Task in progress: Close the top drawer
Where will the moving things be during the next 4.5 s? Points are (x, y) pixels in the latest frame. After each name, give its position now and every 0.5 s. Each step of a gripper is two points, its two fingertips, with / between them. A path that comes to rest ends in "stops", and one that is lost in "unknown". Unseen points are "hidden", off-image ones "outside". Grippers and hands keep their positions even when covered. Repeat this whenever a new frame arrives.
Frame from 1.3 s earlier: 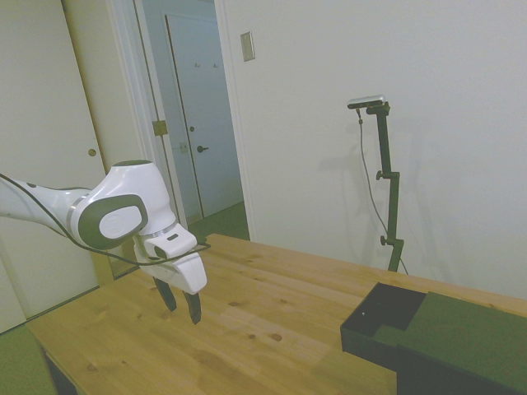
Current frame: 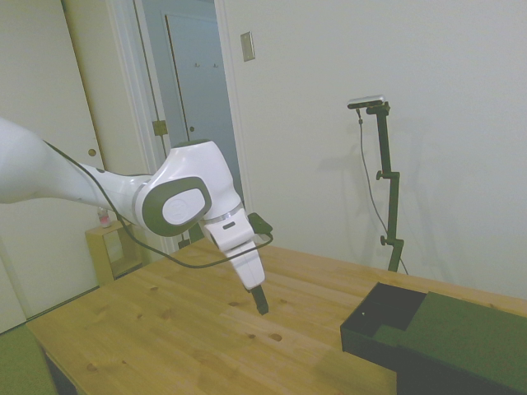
black drawer: (382, 325) (382, 325) (382, 325) (382, 325) (382, 325) (383, 326) (387, 328) (398, 332) hidden hidden
gripper: (264, 309)/(252, 289) (306, 311)/(299, 286) (336, 332)/(333, 302) (336, 336)/(335, 305) (336, 331)/(335, 312) (338, 333)/(338, 323) (350, 339)/(350, 338) (367, 342)/(367, 342) (393, 347)/(393, 347) (402, 354)/(402, 354)

